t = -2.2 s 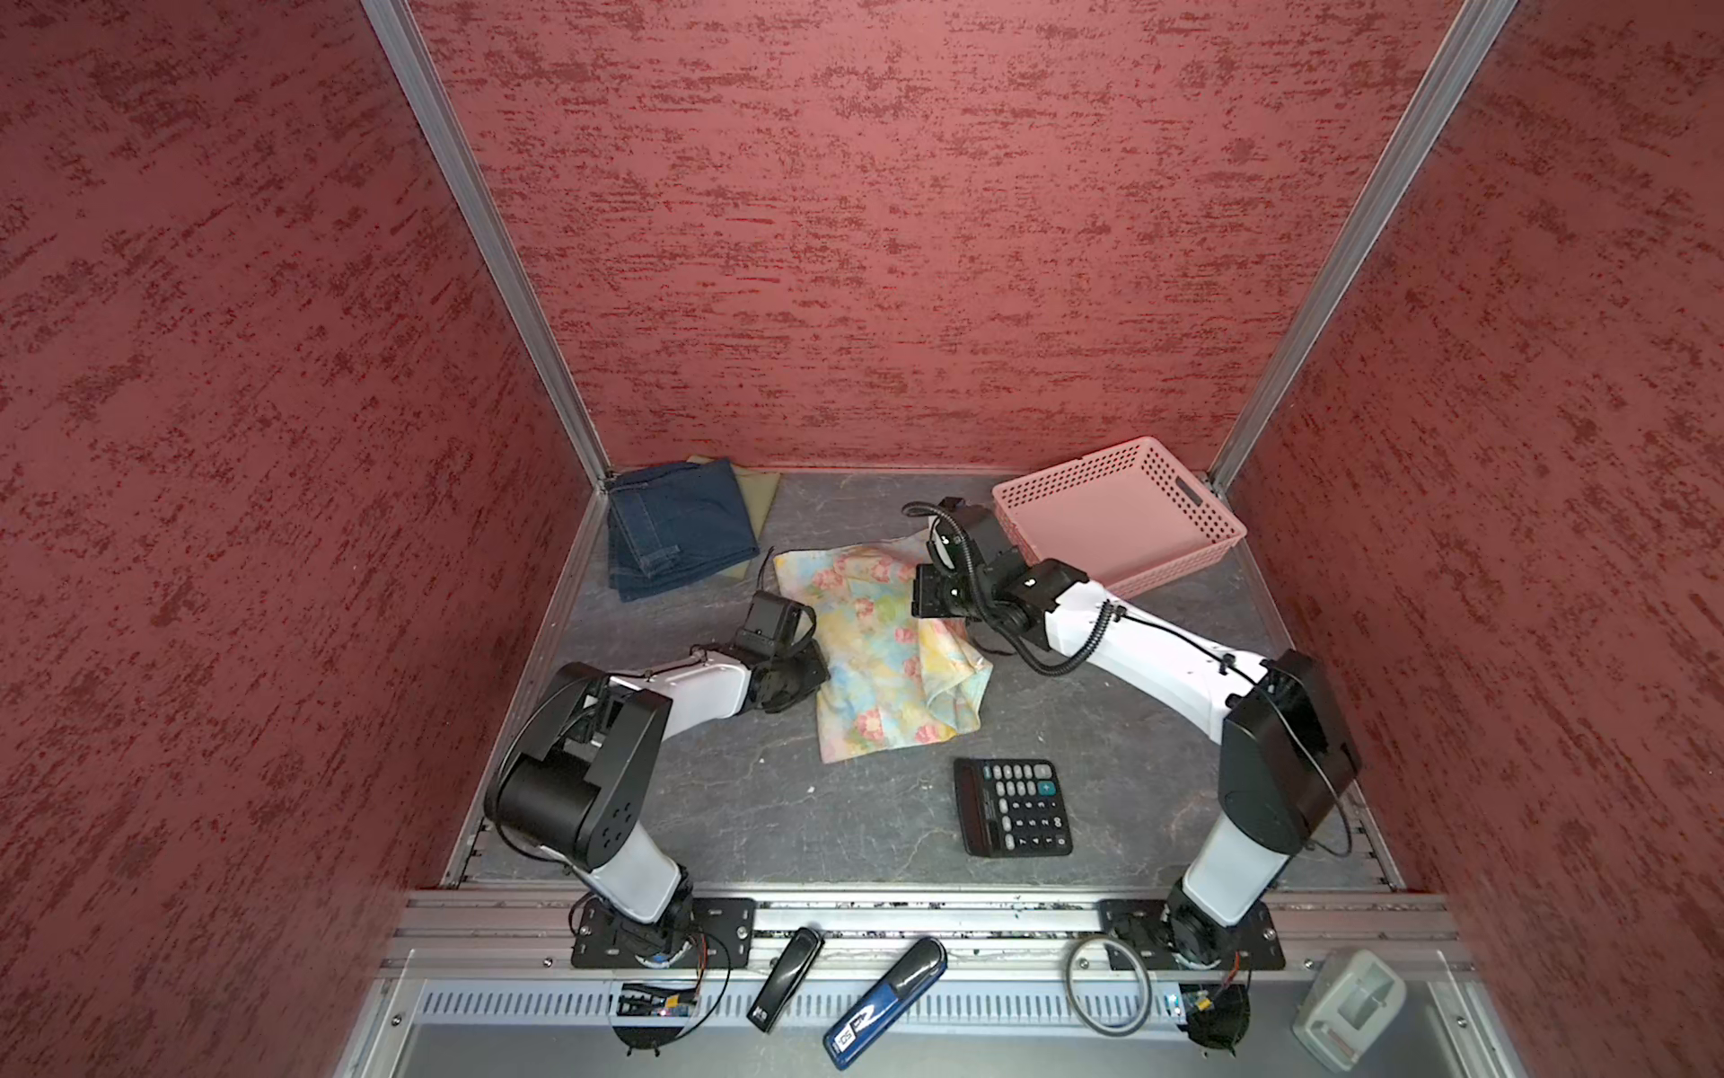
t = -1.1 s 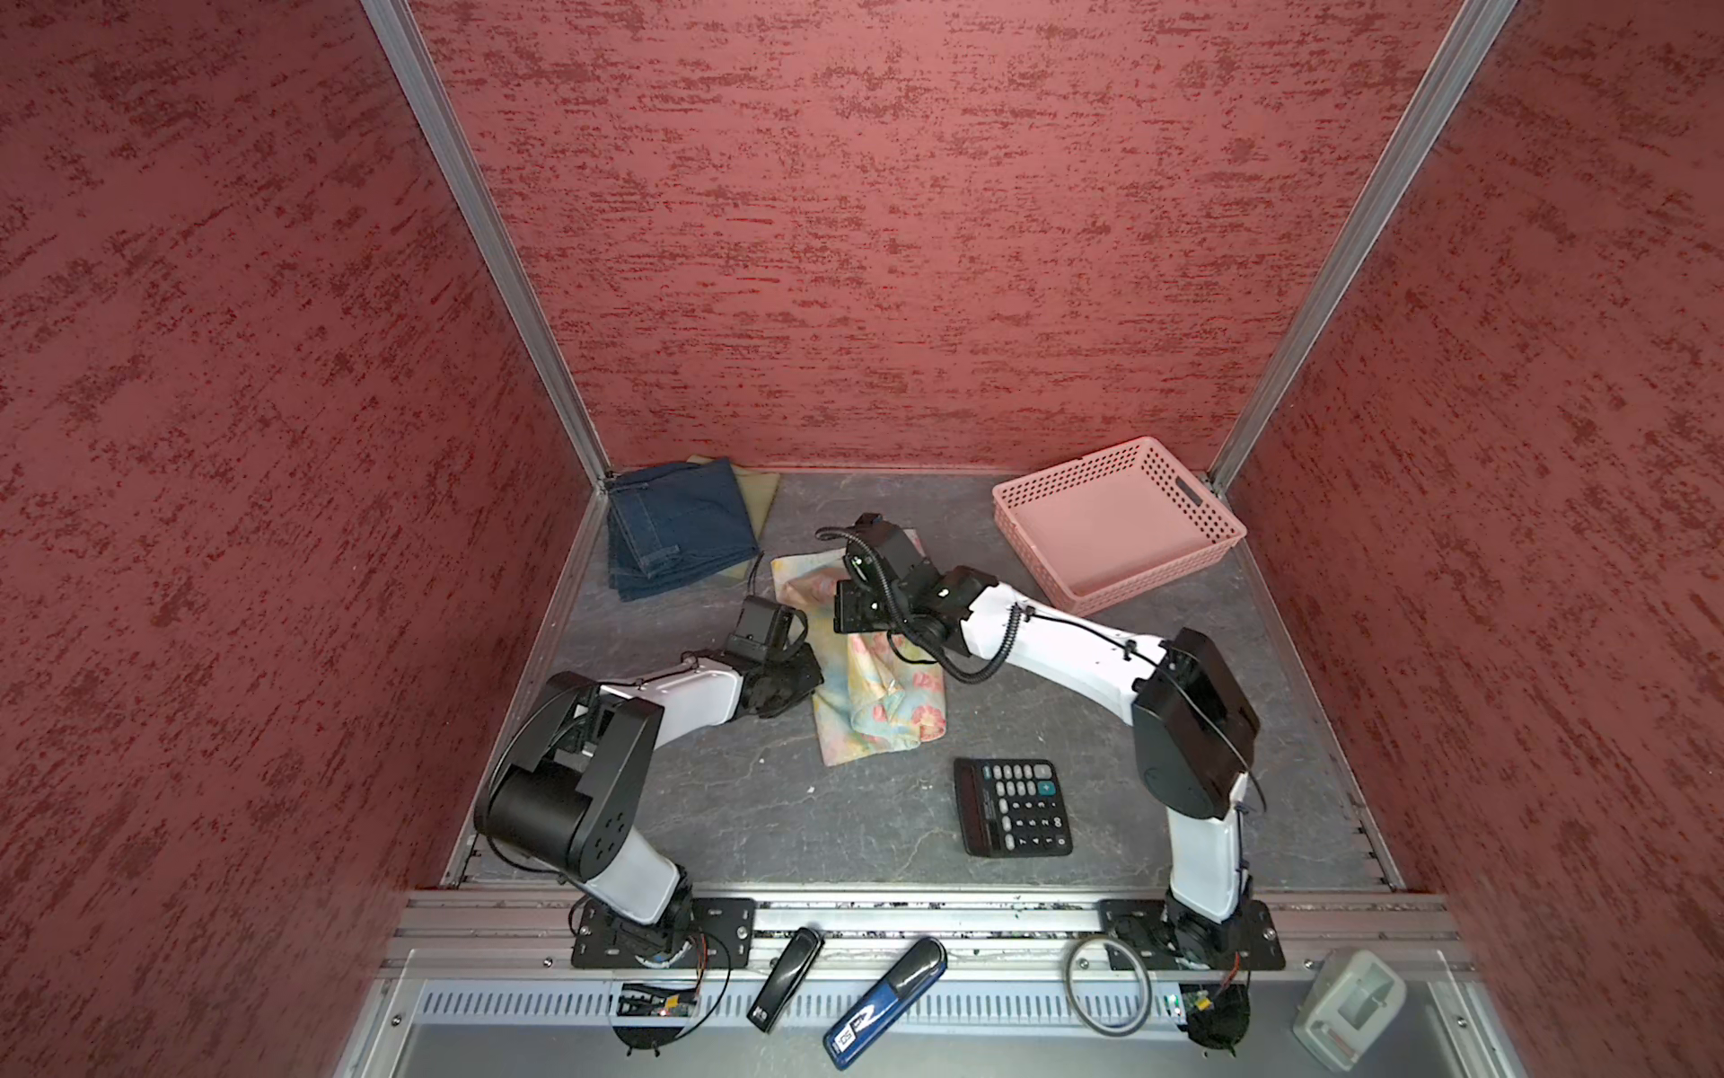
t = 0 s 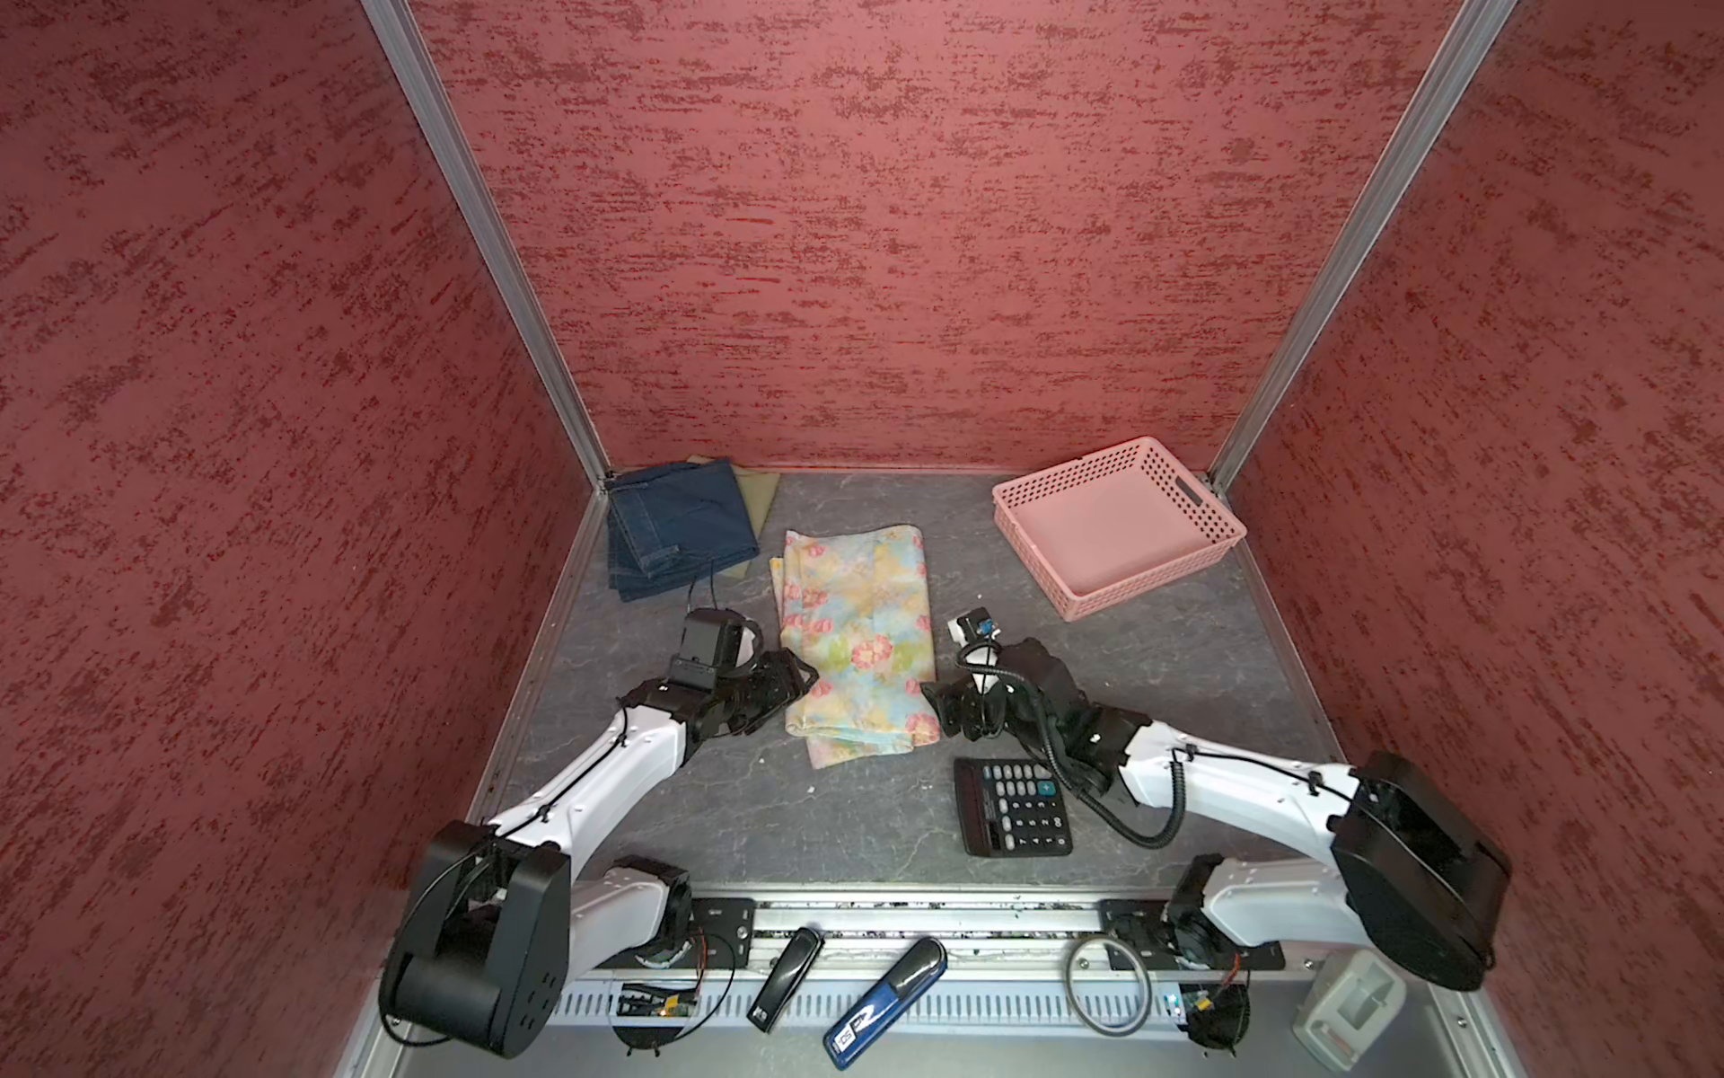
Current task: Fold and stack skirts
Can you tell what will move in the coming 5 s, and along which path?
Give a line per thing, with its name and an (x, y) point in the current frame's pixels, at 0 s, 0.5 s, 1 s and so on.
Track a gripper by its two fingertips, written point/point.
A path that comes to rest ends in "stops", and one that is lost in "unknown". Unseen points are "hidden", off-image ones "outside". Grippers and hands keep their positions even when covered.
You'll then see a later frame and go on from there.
floral skirt: (859, 641) (859, 641) (862, 633) (862, 631) (862, 631) (862, 631) (861, 633) (860, 633) (865, 630) (877, 623) (893, 633)
robot's left gripper: (784, 699)/(816, 675) (784, 725)/(815, 707) (823, 672)/(825, 671) (854, 623)/(856, 622) (861, 609)/(863, 608) (862, 604)/(864, 603) (860, 599)/(862, 598) (857, 611)/(859, 610) (843, 628)/(845, 627) (848, 630)/(850, 630) (882, 677)/(884, 677)
robot's right gripper: (922, 688)/(968, 660) (923, 683)/(969, 656) (925, 688)/(978, 658) (910, 677)/(962, 643) (881, 697)/(932, 660) (883, 672)/(927, 648) (895, 679)/(924, 664) (912, 661)/(912, 661) (917, 653)/(918, 652) (932, 632)/(934, 631) (941, 638)/(941, 637)

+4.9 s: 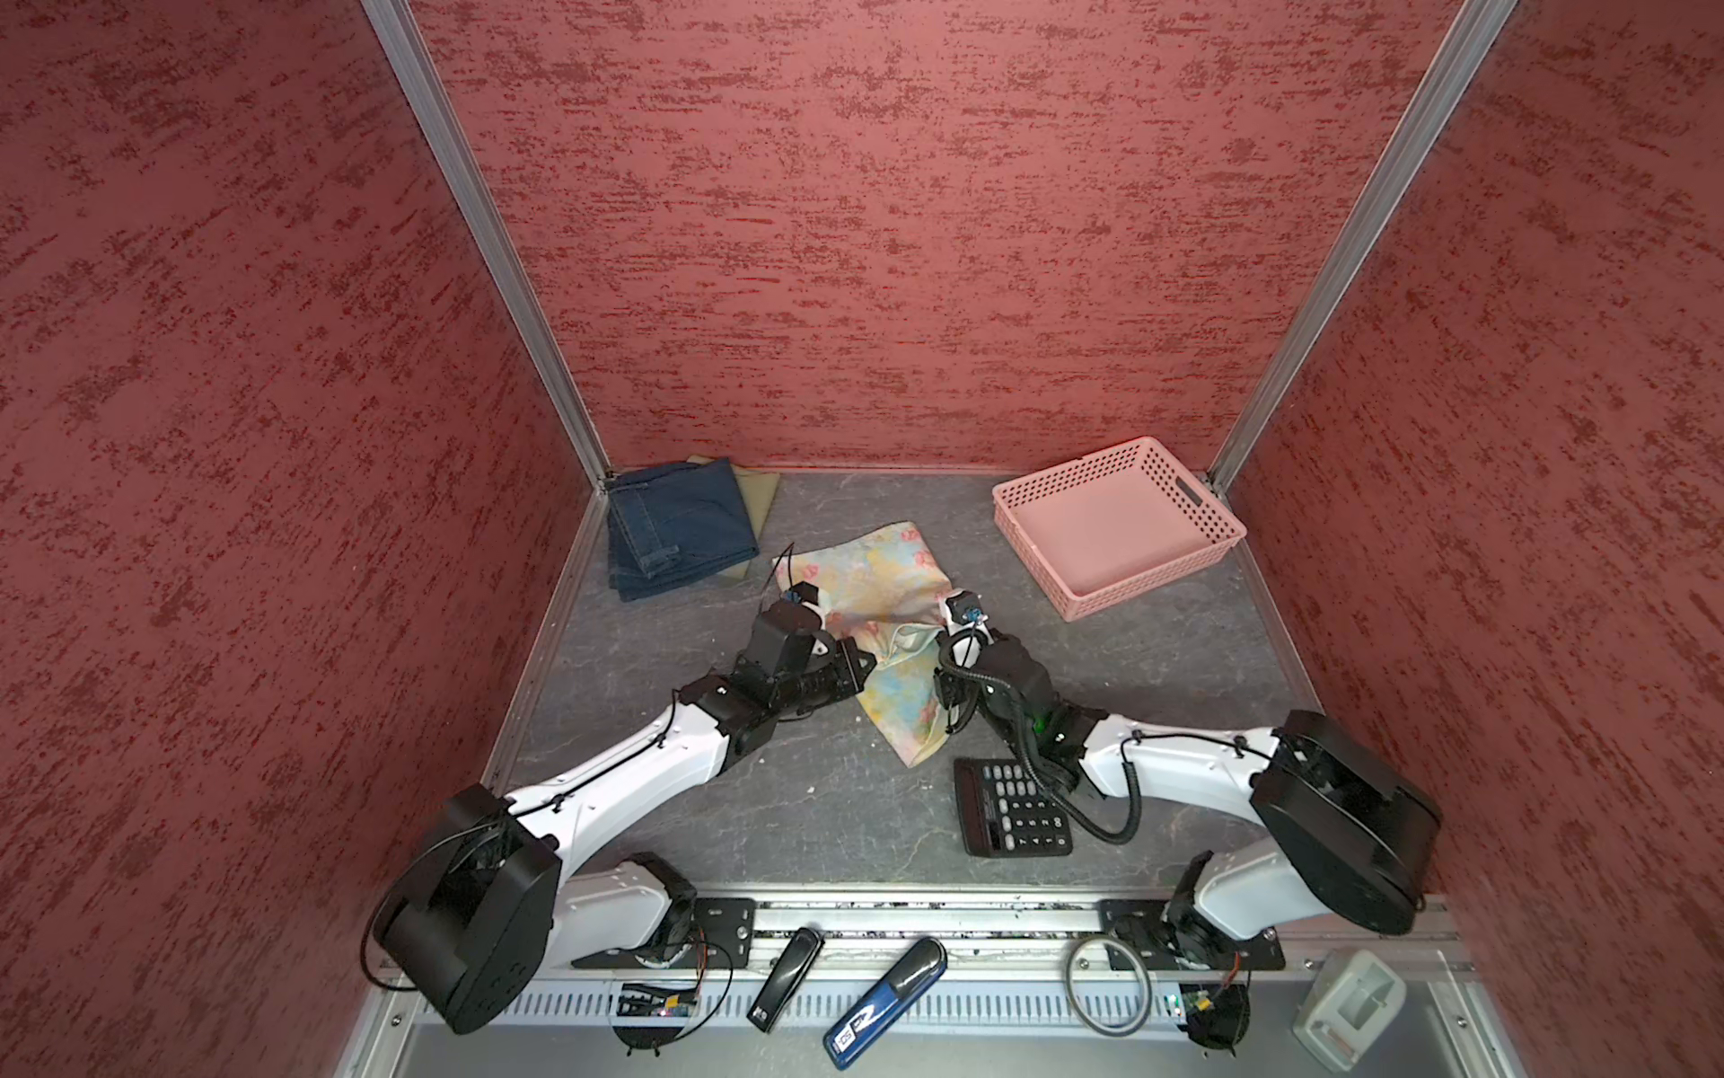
floral skirt: (889, 631) (905, 639) (908, 641) (919, 655) (921, 658) (921, 658) (921, 658) (900, 658) (878, 658) stops
robot's left gripper: (871, 662)/(873, 661) (913, 696)/(914, 696) (921, 739)/(923, 739) (898, 772)/(912, 769) (844, 710)/(900, 693) (825, 617)/(877, 594) (831, 604)/(878, 584) (806, 647)/(849, 629) (784, 709)/(831, 685) (791, 627)/(853, 614) (801, 626)/(862, 625)
robot's right gripper: (936, 632)/(937, 631) (972, 663)/(973, 663) (984, 685)/(985, 684) (959, 699)/(1004, 665) (977, 648)/(1025, 643) (973, 643)/(1017, 649) (960, 648)/(991, 652) (911, 619)/(930, 618) (867, 591)/(890, 585) (943, 580)/(981, 583) (975, 661)/(1012, 681)

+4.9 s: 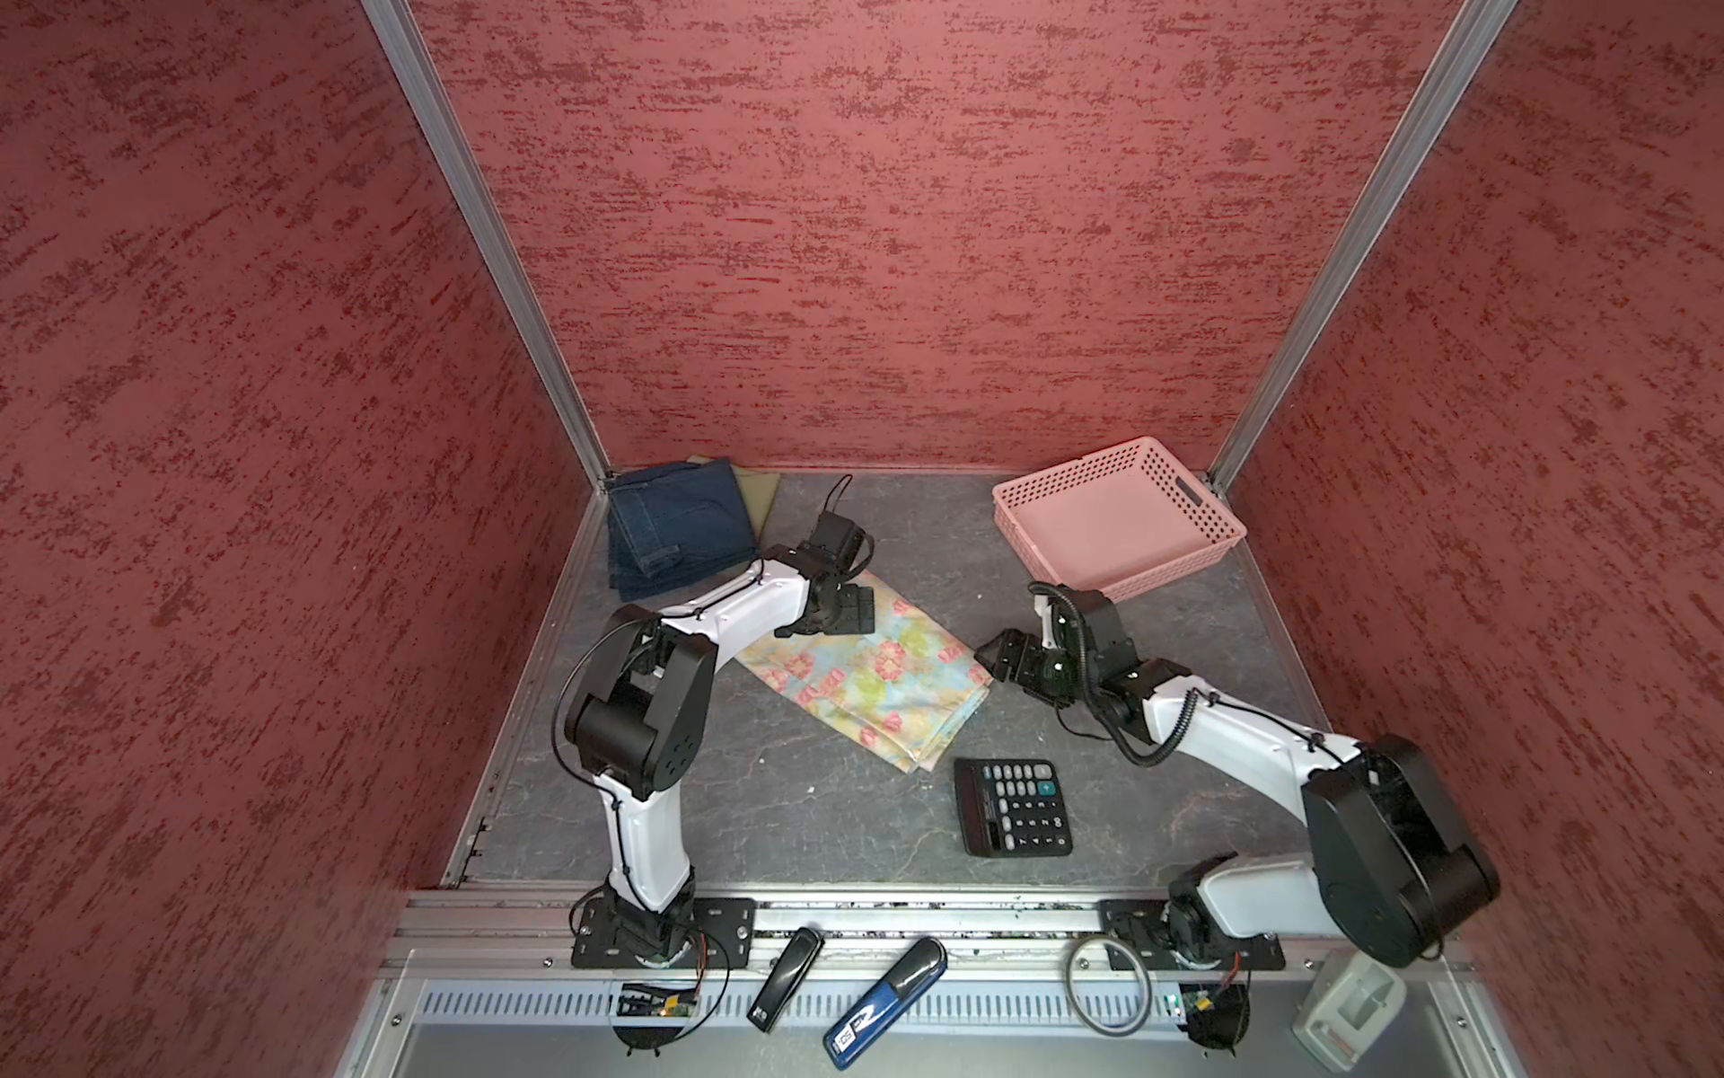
floral skirt: (873, 663) (870, 663) (870, 663) (886, 659) (904, 647) (918, 626) (908, 610) (893, 610) (884, 614) (866, 614) (859, 612)
robot's left gripper: (801, 622)/(862, 620) (797, 632)/(856, 632) (795, 647)/(850, 647) (801, 672)/(855, 671) (816, 688)/(870, 680) (813, 648)/(860, 641) (840, 642)/(883, 636) (854, 650)/(895, 645) (847, 659)/(890, 653) (818, 637)/(854, 624) (777, 655)/(789, 645)
robot's right gripper: (974, 656)/(1011, 674) (960, 683)/(994, 705) (946, 685)/(962, 698) (963, 654)/(964, 655) (999, 612)/(1001, 612) (998, 599)/(999, 599) (945, 574)/(946, 575) (885, 580)/(886, 582) (873, 576)/(874, 577) (902, 561)/(903, 562) (912, 562)/(913, 563)

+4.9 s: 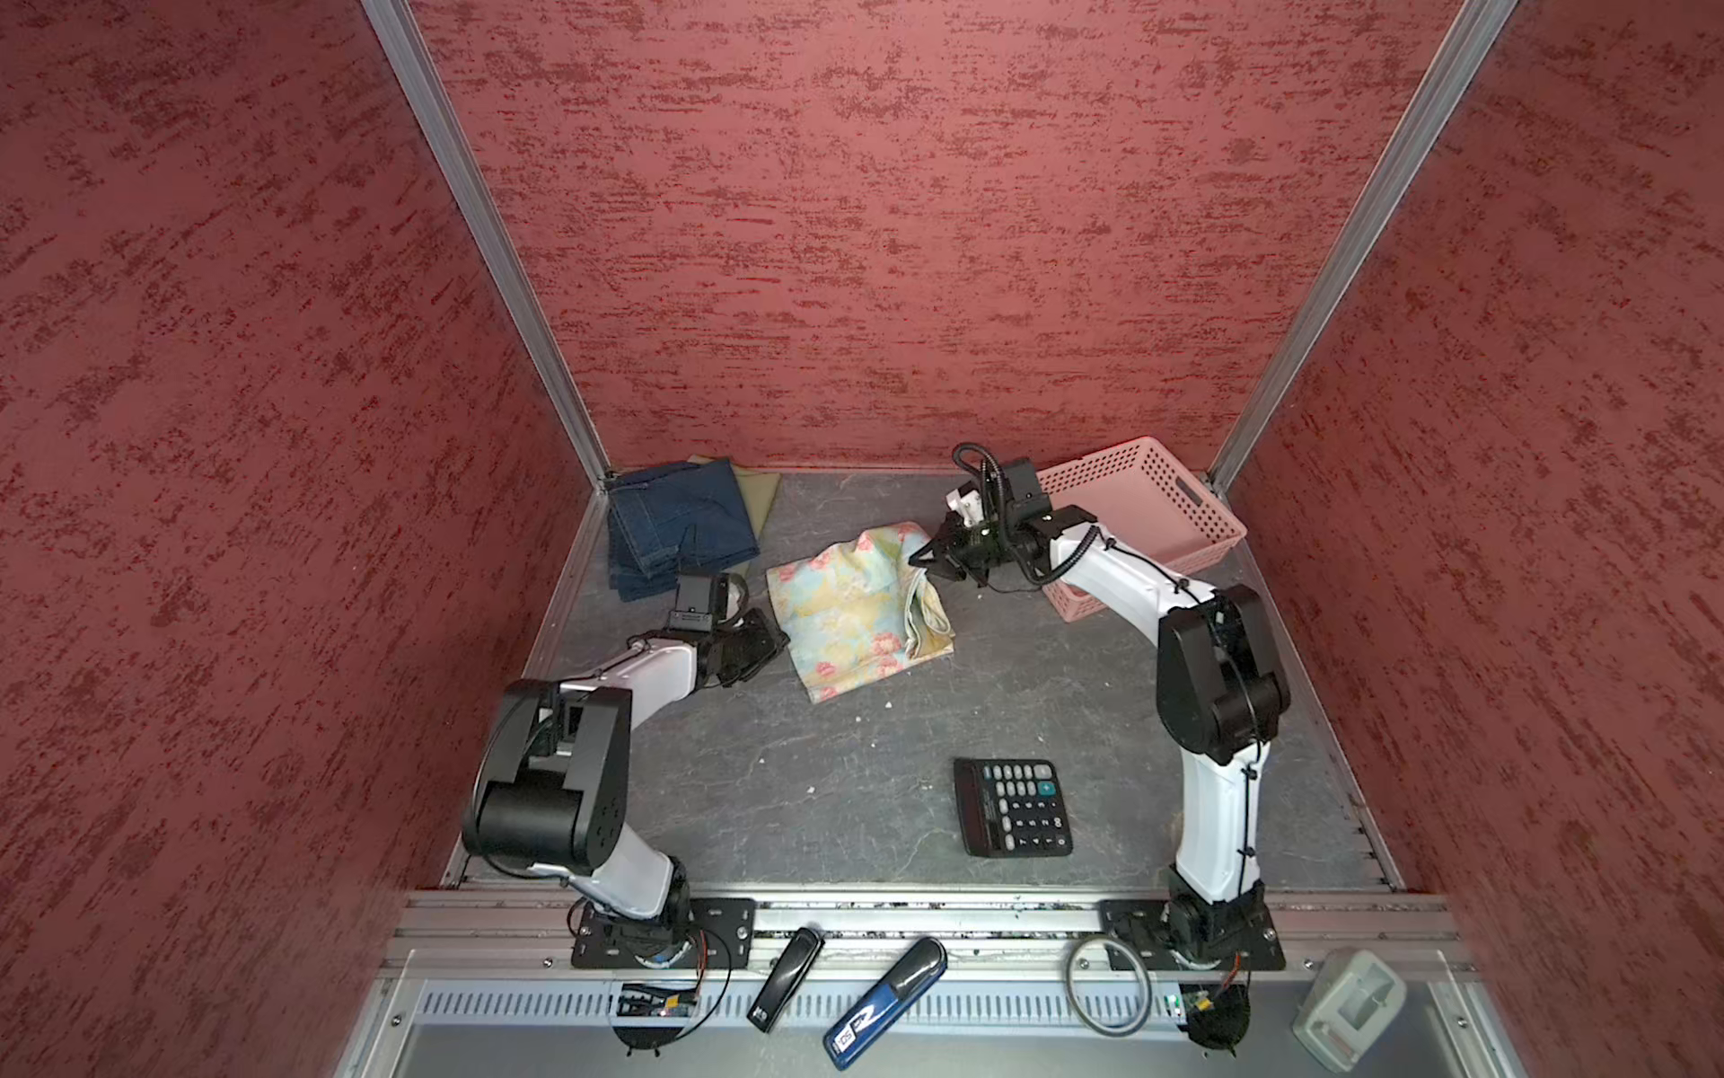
robot's left gripper: (773, 650)/(788, 638) (795, 640)/(796, 639) (801, 637)/(802, 637) (809, 634)/(809, 634) (812, 633)/(813, 632) (812, 633)/(813, 633) (768, 628)/(798, 598) (777, 645)/(808, 614) (795, 624)/(803, 617) (815, 557)/(817, 556) (807, 545)/(808, 544)
robot's right gripper: (912, 561)/(913, 562) (913, 567)/(914, 568) (872, 571)/(873, 572) (837, 581)/(838, 582) (820, 593)/(822, 594) (800, 564)/(828, 578) (900, 542)/(949, 551) (897, 566)/(945, 563) (895, 572)/(939, 569) (905, 581)/(951, 578) (910, 577)/(955, 573)

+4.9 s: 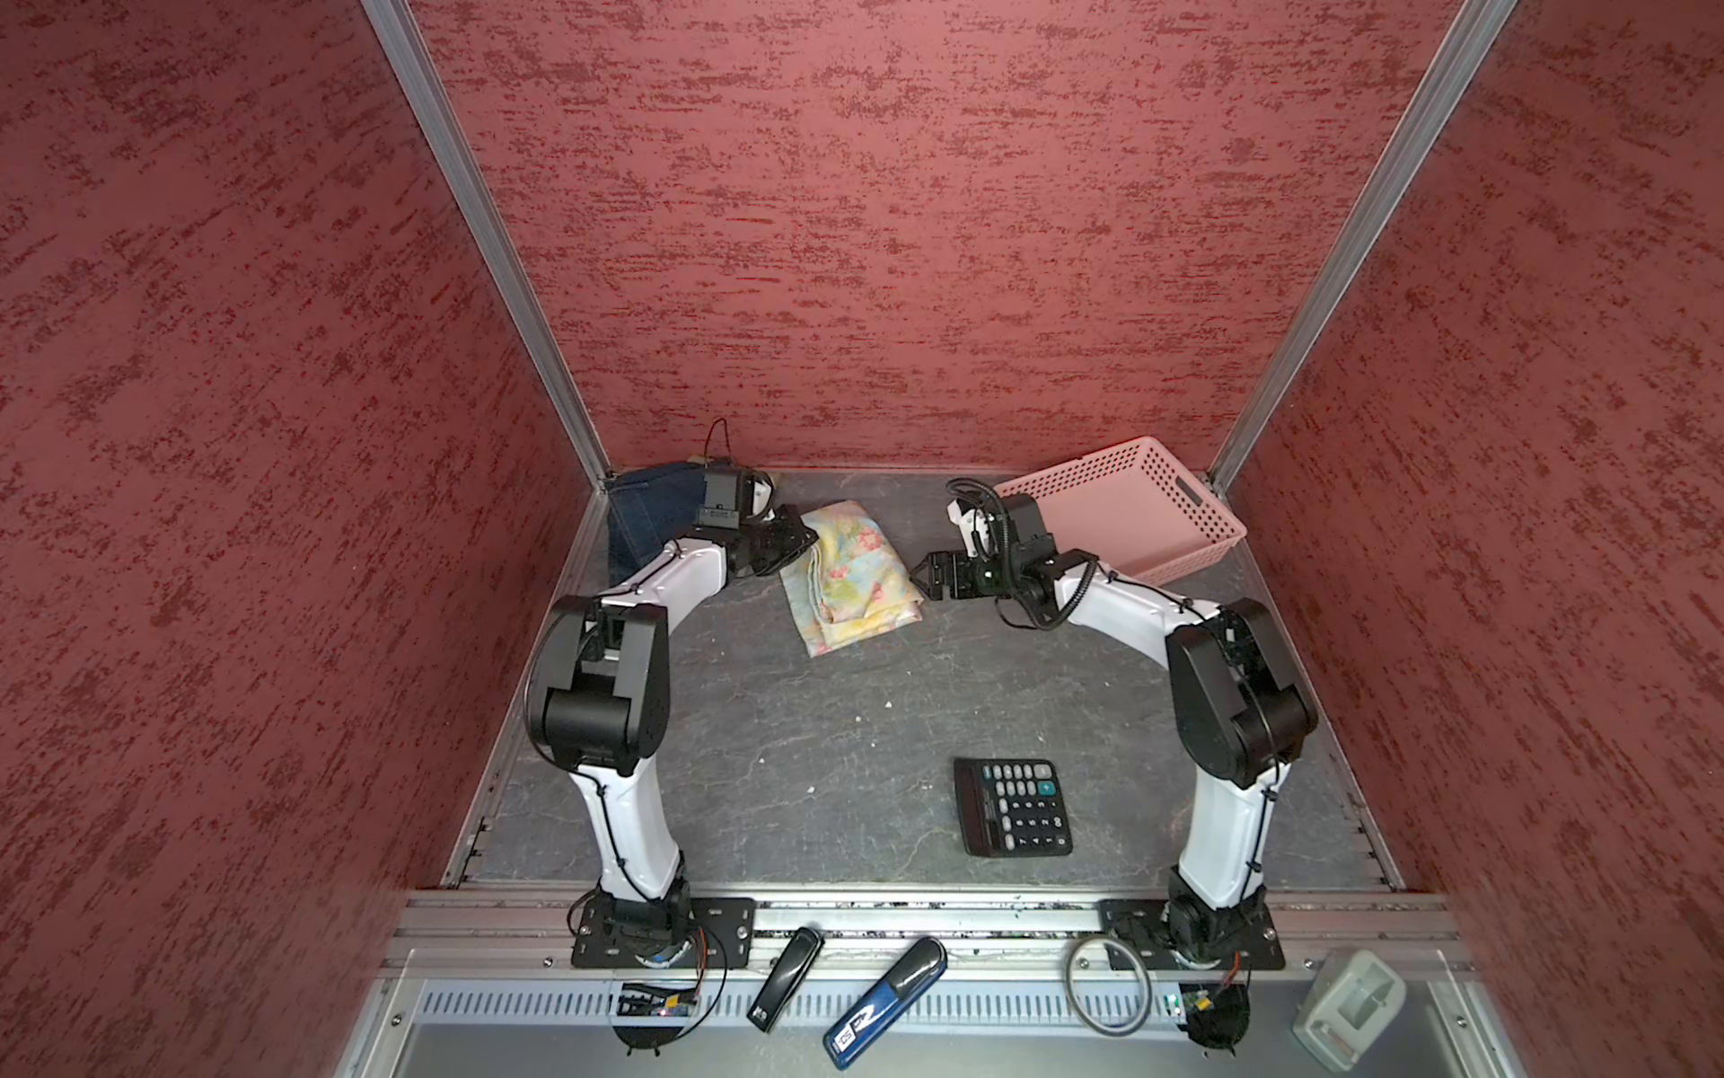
robot's left gripper: (813, 537)/(814, 536) (788, 566)/(790, 564) (763, 564)/(801, 537) (761, 604)/(801, 577) (784, 578)/(813, 557) (804, 570)/(811, 565) (813, 567)/(814, 566) (810, 527)/(811, 526) (781, 571)/(782, 570) stops
robot's right gripper: (910, 577)/(956, 573) (909, 580)/(954, 576) (907, 573)/(952, 568) (888, 549)/(931, 546) (881, 566)/(919, 567) (880, 573)/(918, 575) (898, 587)/(938, 588) (915, 562)/(958, 560) (916, 567)/(959, 565) (883, 581)/(921, 590) (839, 578)/(861, 588)

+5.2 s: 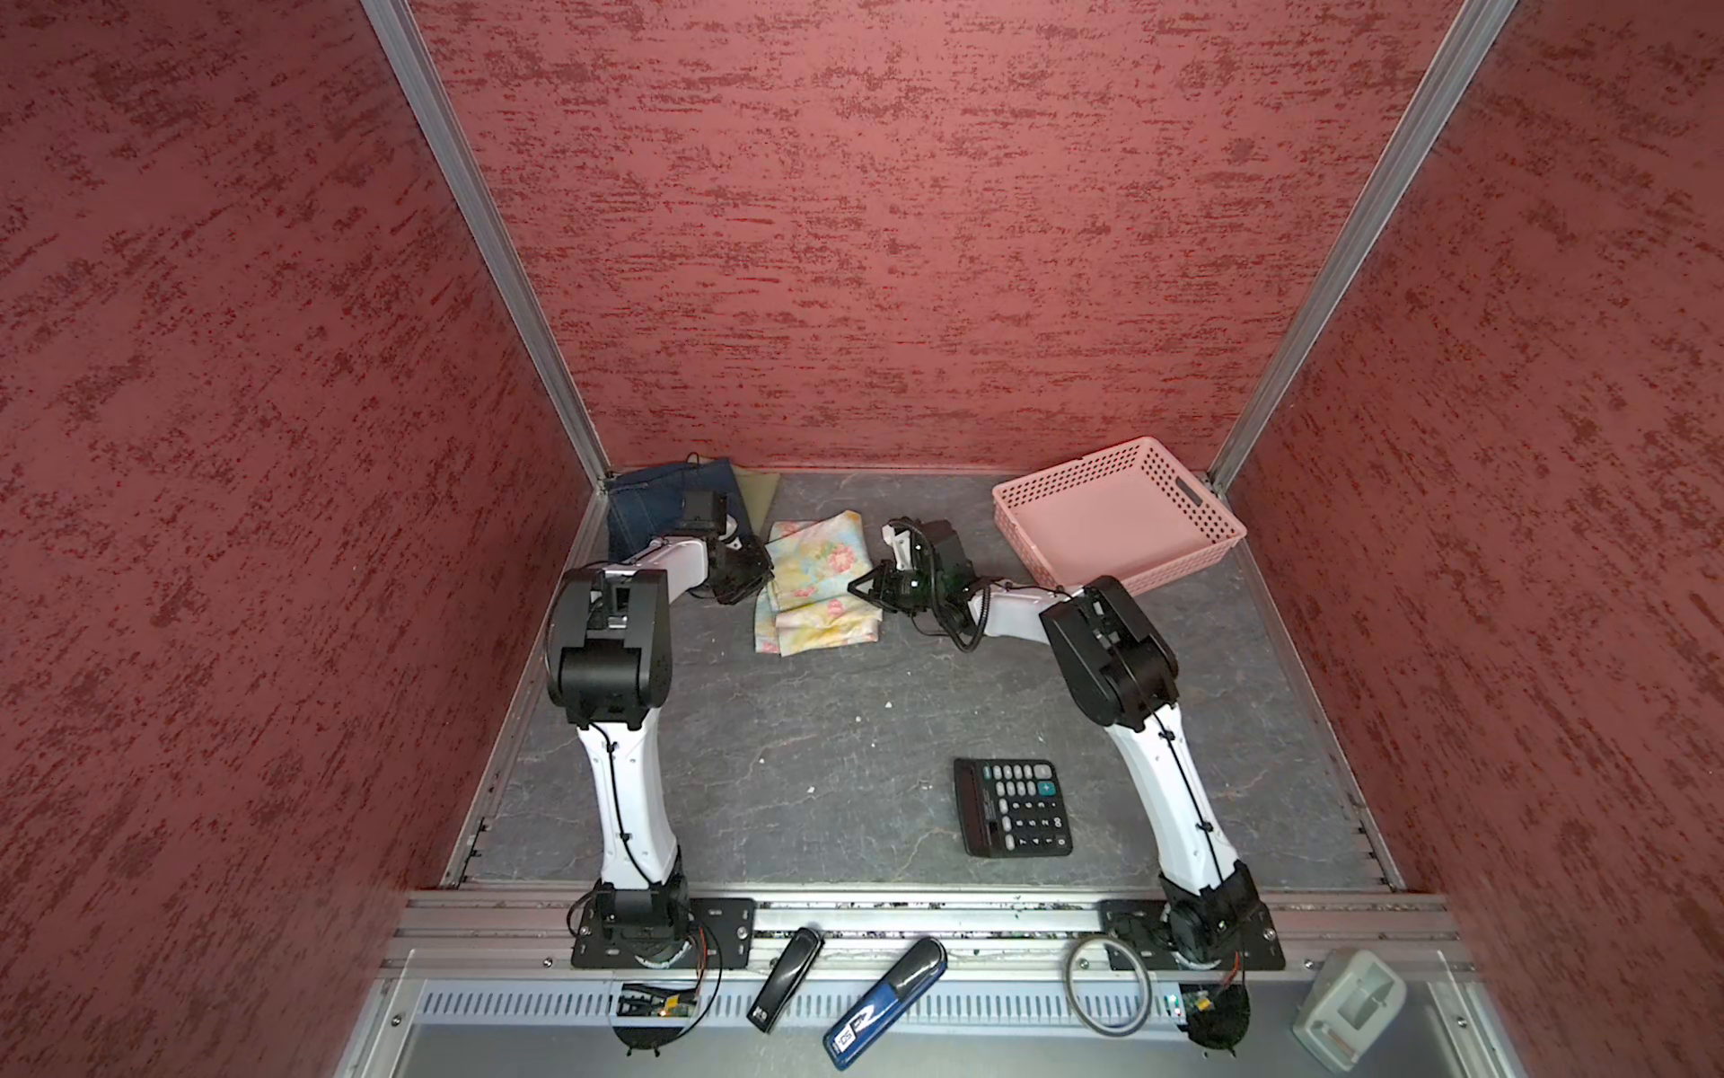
floral skirt: (816, 585) (846, 633) (875, 660) (879, 646) (882, 631) (867, 621) (847, 614) (854, 605) stops
robot's left gripper: (768, 577)/(771, 576) (740, 555)/(779, 530) (782, 567)/(827, 554) (844, 574)/(890, 548) (876, 581)/(925, 553) (770, 618)/(812, 576) (769, 681)/(798, 625) (815, 686)/(828, 630) (834, 666)/(834, 612) stops
robot's right gripper: (851, 586)/(852, 587) (873, 623)/(874, 623) (906, 653)/(908, 653) (927, 614)/(929, 613) (930, 615)/(931, 615) (887, 615)/(888, 616) (871, 603)/(872, 604) stops

